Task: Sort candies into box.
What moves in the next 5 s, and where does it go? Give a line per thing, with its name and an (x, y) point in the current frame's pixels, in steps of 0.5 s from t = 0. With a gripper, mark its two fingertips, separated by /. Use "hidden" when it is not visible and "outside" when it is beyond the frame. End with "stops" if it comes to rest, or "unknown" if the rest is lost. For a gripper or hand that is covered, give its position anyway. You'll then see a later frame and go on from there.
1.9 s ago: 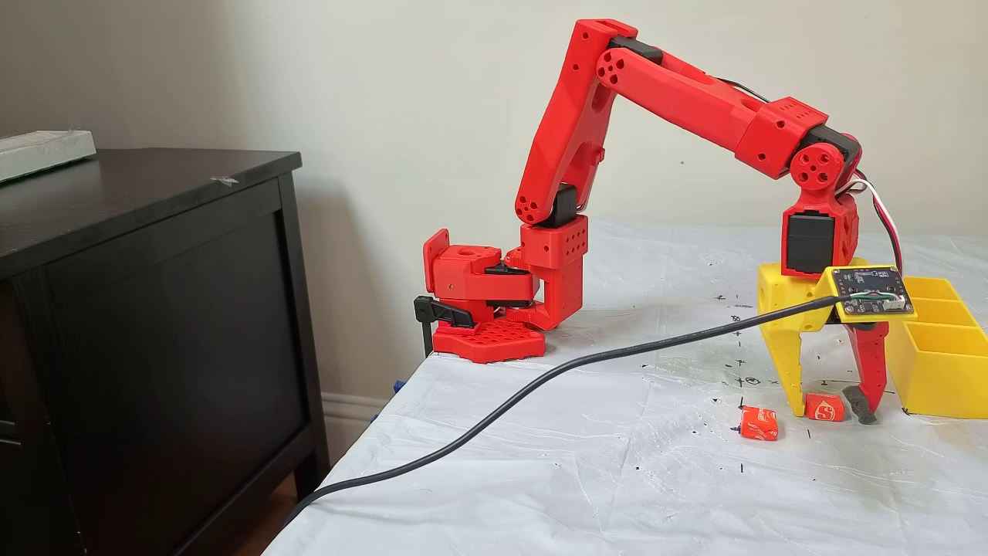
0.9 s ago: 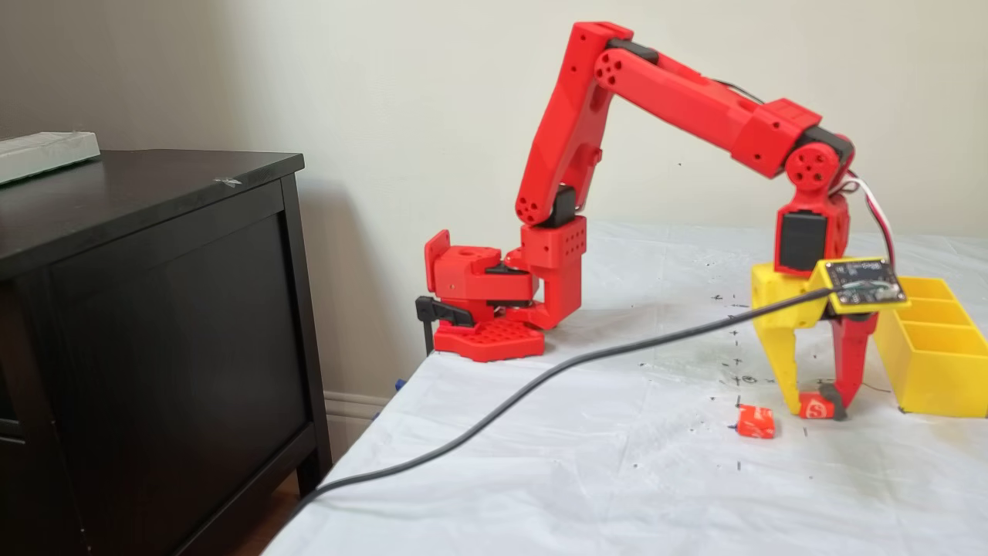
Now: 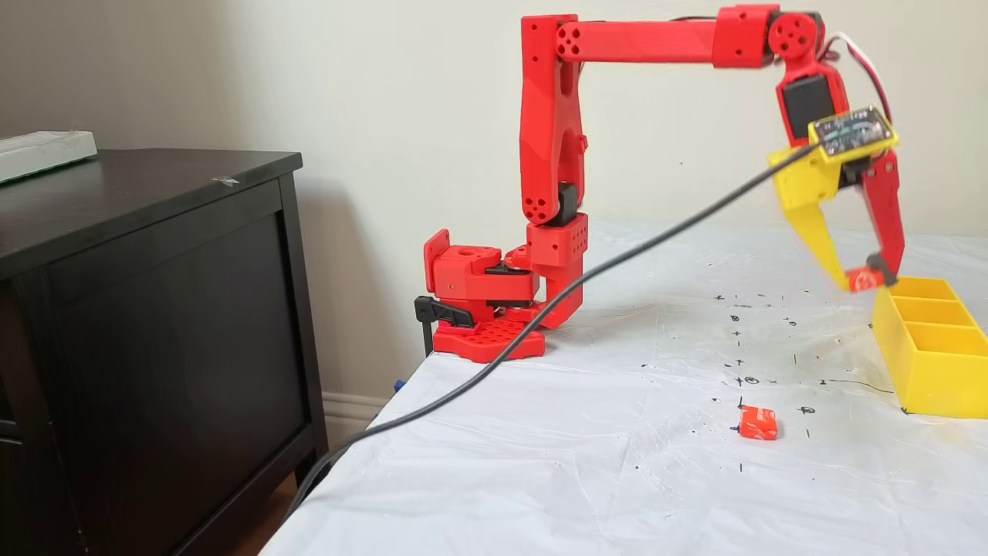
red wrapped candy: (866, 278) (915, 242) (935, 237) (940, 258) hidden hidden hidden hidden hidden hidden hidden
yellow and red gripper: (846, 289)/(891, 283) (897, 254)/(941, 241) (918, 251)/(961, 236) (923, 270)/(966, 256) (921, 283)/(973, 259) (919, 293)/(980, 257) (909, 301)/(971, 261) (872, 299)/(891, 292) (826, 324)/(840, 325) (778, 357)/(795, 358) (737, 385)/(769, 386)

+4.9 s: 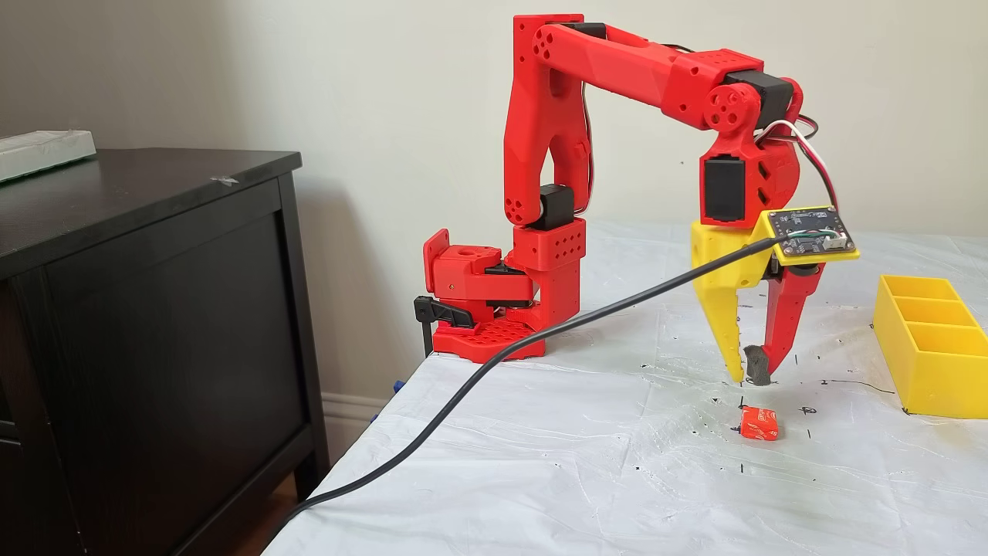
red wrapped candy: (758, 423) (758, 423) (758, 423) (759, 423) (760, 423) (761, 424) (755, 426) (748, 421) (773, 367) (847, 283) (907, 271)
yellow and red gripper: (739, 383)/(760, 385) (727, 392)/(807, 392) (724, 408)/(810, 411) (718, 419)/(804, 422) (713, 429)/(798, 431) (717, 430)/(799, 433) (723, 433)/(780, 436) (723, 428)/(765, 432) (750, 373)/(794, 377) (824, 294)/(869, 289) (886, 283)/(931, 275)

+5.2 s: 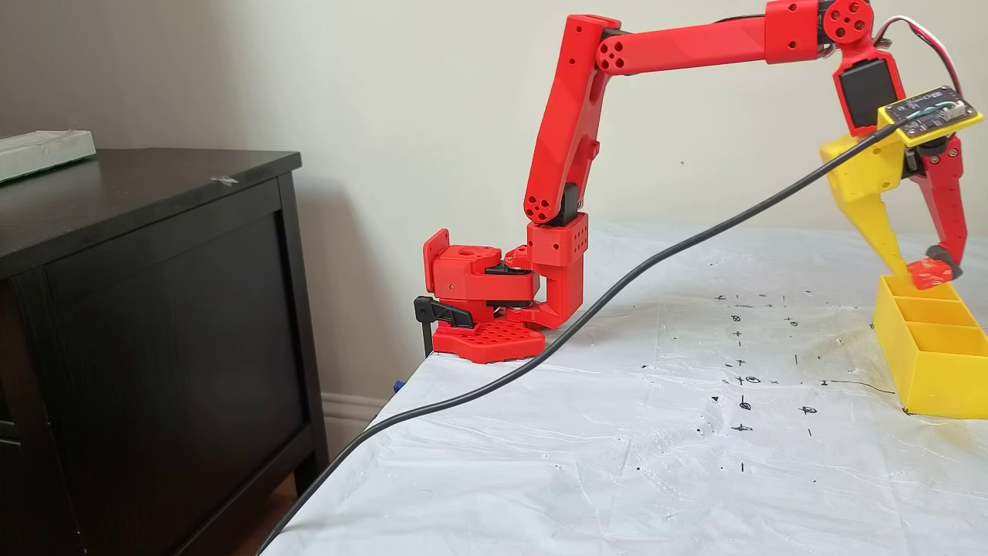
red wrapped candy: (929, 273) (953, 288) (960, 303) (957, 309) hidden hidden hidden hidden hidden hidden hidden
yellow and red gripper: (909, 286)/(954, 276) (933, 301)/(977, 291) (940, 315)/(983, 304) (937, 321)/(980, 312) (928, 324)/(986, 273) (926, 315)/(985, 304) (834, 261)/(844, 258) (714, 290)/(723, 287) (675, 326)/(683, 323) stops

